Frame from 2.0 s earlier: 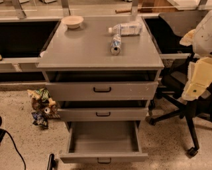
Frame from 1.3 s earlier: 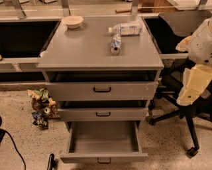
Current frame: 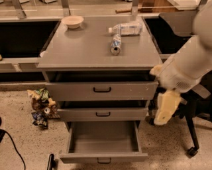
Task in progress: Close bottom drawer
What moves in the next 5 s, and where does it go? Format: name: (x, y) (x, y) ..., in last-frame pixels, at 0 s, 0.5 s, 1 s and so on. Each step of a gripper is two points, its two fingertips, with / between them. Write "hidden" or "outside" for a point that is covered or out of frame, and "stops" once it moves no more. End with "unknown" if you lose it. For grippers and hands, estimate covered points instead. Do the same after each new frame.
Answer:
robot gripper with yellow fingers: (150, 72)/(158, 124) (134, 93)/(144, 143) (126, 105)/(138, 154) (123, 114)/(136, 161) (118, 131)/(133, 169) (114, 142)/(129, 169) (112, 146)/(128, 169) (113, 148)/(127, 169) (117, 151)/(130, 169) (119, 159)/(130, 169) (120, 168)/(125, 169)

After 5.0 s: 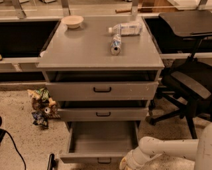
grey bottom drawer with black handle: (104, 141) (104, 141) (104, 141) (104, 141) (104, 141) (104, 141) (104, 141) (104, 139) (104, 136) (104, 132) (104, 130)
robot gripper with yellow fingers: (120, 168)/(125, 169) (121, 169)/(123, 169) (122, 169)/(123, 169) (124, 168)/(126, 169) (126, 167)/(127, 169) (126, 164)/(127, 167) (127, 162)/(128, 165) (127, 159)/(130, 166) (127, 151)/(136, 169) (127, 146)/(136, 169) (125, 144)/(132, 166)

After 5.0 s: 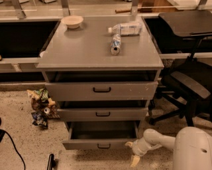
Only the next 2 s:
grey bottom drawer with black handle: (104, 130) (104, 129) (104, 127) (104, 124) (104, 120)
robot gripper with yellow fingers: (125, 144)/(132, 166) (125, 144)/(129, 158) (126, 140)/(131, 159) (127, 135)/(131, 157) (129, 130)/(132, 154)

